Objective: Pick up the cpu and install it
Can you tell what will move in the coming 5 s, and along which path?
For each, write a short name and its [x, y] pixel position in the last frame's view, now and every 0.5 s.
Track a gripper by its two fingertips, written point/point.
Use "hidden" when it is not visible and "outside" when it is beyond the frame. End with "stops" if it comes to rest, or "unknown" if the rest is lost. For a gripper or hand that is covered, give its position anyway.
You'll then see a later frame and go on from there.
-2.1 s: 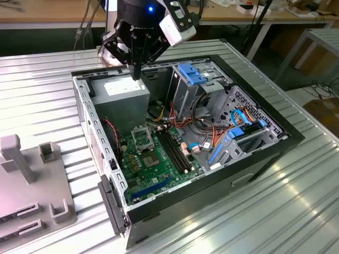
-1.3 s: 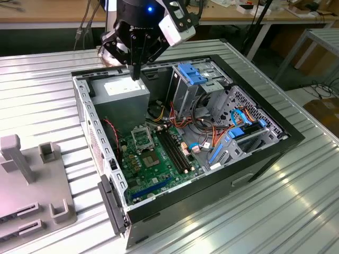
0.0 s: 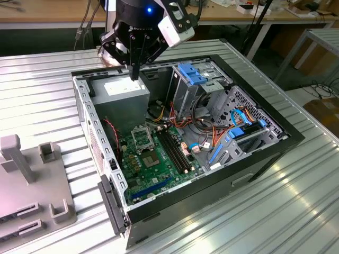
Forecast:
gripper: [134, 78]/[134, 78] [133, 78]/[133, 78] [132, 78]/[132, 78] [131, 79]/[131, 79] [131, 79]/[130, 79] [130, 79]/[130, 79] [129, 79]/[129, 79] [128, 79]/[128, 79] stops

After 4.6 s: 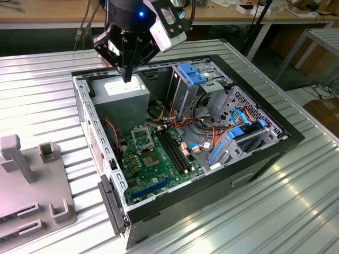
gripper: [127, 79]/[126, 79] [126, 80]/[126, 80] [125, 80]/[125, 80] [124, 80]/[124, 80] [124, 80]/[123, 80] [123, 80]/[123, 80] [122, 80]/[122, 81] [121, 81]/[121, 81] stops

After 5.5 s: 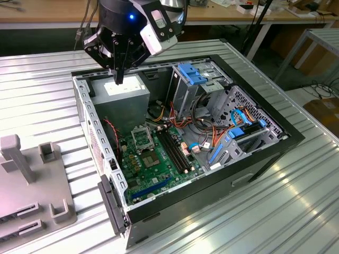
gripper: [118, 81]/[118, 81] [118, 82]/[117, 82] [117, 82]/[117, 82] [116, 82]/[116, 82] [114, 82]/[114, 82] [112, 83]/[112, 83] [111, 83]/[110, 83] [109, 83]/[109, 83] [108, 83]/[108, 83] stops

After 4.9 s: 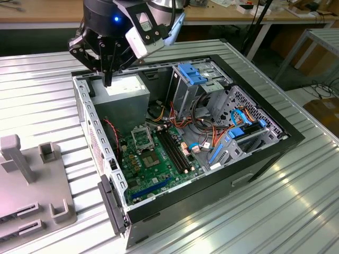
gripper: [107, 84]/[106, 84] [101, 85]/[101, 85] [96, 85]/[95, 85] [92, 86]/[91, 86] [88, 87]/[88, 87] [85, 87]/[84, 87] [81, 88]/[81, 88] [77, 89]/[77, 89] [74, 89]/[74, 89] stops

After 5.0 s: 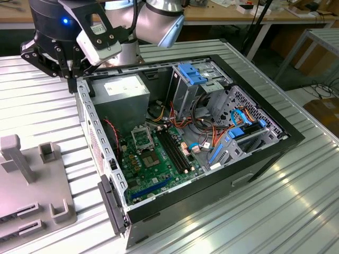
gripper: [73, 89]/[73, 90] [71, 90]/[70, 90] [68, 90]/[68, 90] [65, 91]/[64, 91] [60, 92]/[60, 92] [55, 95]/[55, 95] [49, 99]/[48, 99] [42, 101]/[41, 101] [41, 101]/[40, 101] stops

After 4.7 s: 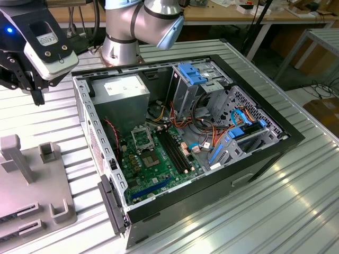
gripper: [40, 101]/[40, 101] [38, 101]/[37, 101] [35, 102]/[34, 102] [32, 102]/[32, 102] [30, 103]/[30, 103] [28, 103]/[28, 103] [27, 103]/[26, 103] [25, 104]/[24, 104] [23, 104]/[22, 104] stops

